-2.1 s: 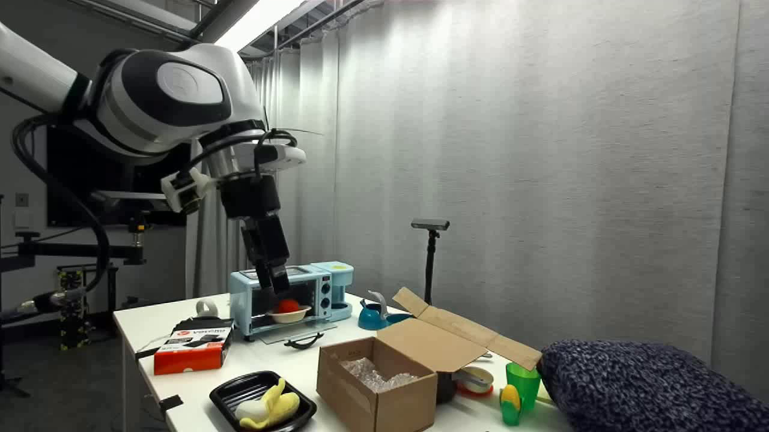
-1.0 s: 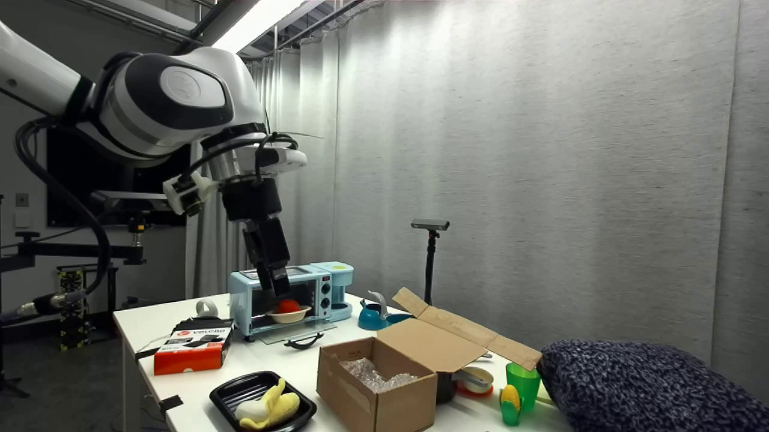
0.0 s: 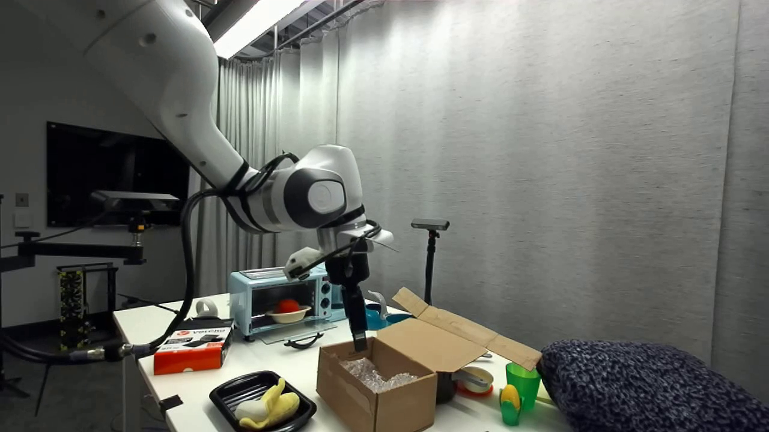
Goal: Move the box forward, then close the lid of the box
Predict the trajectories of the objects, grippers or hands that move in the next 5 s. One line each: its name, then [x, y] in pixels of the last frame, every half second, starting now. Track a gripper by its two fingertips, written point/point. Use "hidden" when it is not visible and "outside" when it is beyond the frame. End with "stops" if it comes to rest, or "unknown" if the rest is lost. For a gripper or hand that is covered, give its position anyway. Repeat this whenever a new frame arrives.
brown cardboard box with lid: [408, 366] [408, 366] [408, 366] [408, 366] [409, 366] [408, 363] [385, 353] [364, 344] [377, 363] [391, 382] [404, 391]
gripper: [362, 350]/[356, 329] [358, 375]/[354, 353] [358, 380]/[359, 356] [360, 404]/[374, 375] [367, 414]/[380, 387] [363, 416]/[367, 406] [368, 406]/[369, 403] [372, 383]/[373, 380] [353, 411]/[355, 407] outside outside

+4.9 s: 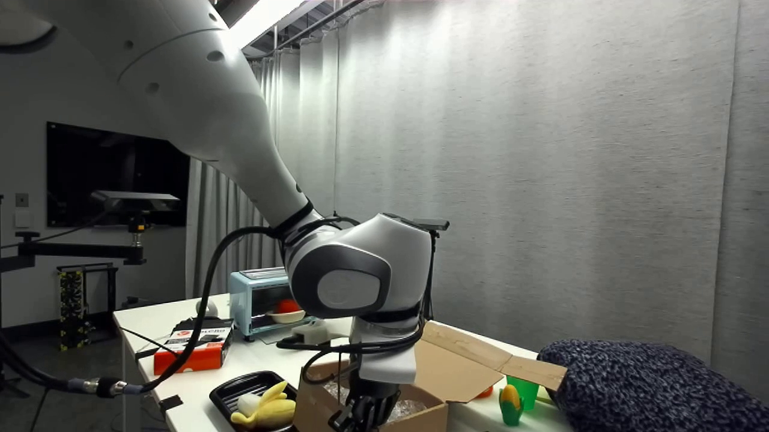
brown cardboard box with lid: [405, 390] [391, 398] [380, 398] [381, 394] [385, 393] stops
gripper: outside outside outside outside outside outside outside [329, 429]/[365, 400] [414, 339]/[427, 314] [448, 312]/[453, 287] [450, 317]/[456, 291]

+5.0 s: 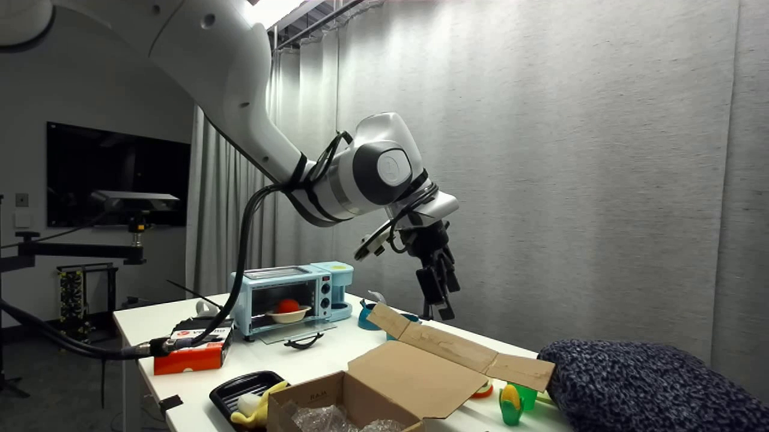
brown cardboard box with lid: [390, 391] [390, 391] [390, 391] [390, 391] [390, 391] [390, 391] [390, 391] [389, 391] [390, 389] [396, 385] [408, 377]
gripper: [450, 317]/[456, 291] [448, 330]/[459, 304] [440, 321]/[452, 300] [447, 328]/[459, 308] [451, 343]/[464, 324] [459, 345]/[472, 329] [457, 357]/[470, 341] [451, 360]/[462, 346] [452, 357]/[456, 352] [452, 345]/[453, 345] [446, 319]/[446, 318]

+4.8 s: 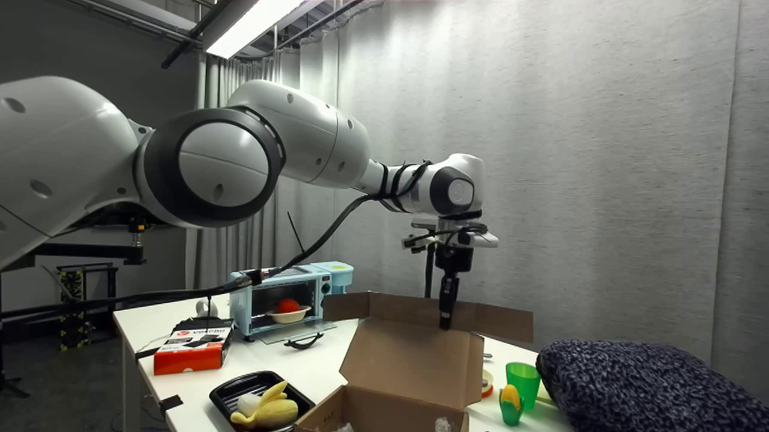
brown cardboard box with lid: [402, 379] [417, 373] [431, 366] [445, 359] [449, 356] [448, 357] [440, 368] [431, 374] [422, 376] [414, 380] [412, 386]
gripper: [446, 328]/[446, 328] [447, 311]/[447, 311] [459, 300]/[459, 300] [469, 292]/[469, 291] [469, 292]/[469, 291] [469, 292]/[469, 291] [470, 305]/[471, 304] [456, 313]/[457, 312] [443, 318]/[444, 317] [438, 341]/[439, 341] [435, 345]/[436, 343]

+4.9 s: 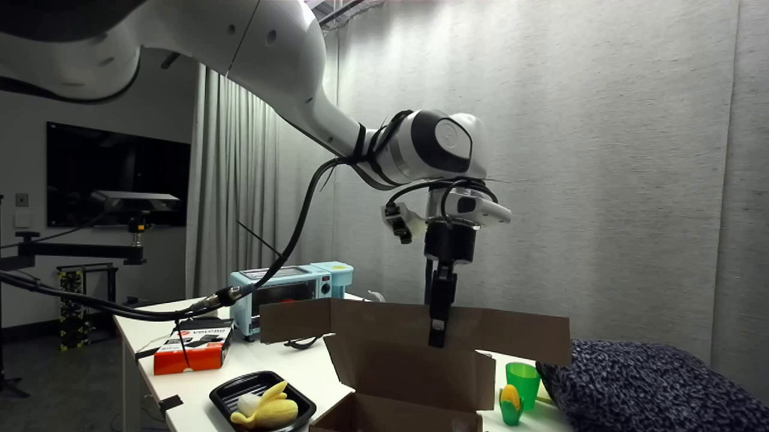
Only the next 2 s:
brown cardboard box with lid: [412, 385] [411, 389] [408, 402] [404, 415] [401, 427]
gripper: [437, 347]/[437, 345] [435, 336]/[433, 332] [441, 313]/[434, 308] [442, 304]/[440, 292] [457, 321]/[456, 303]

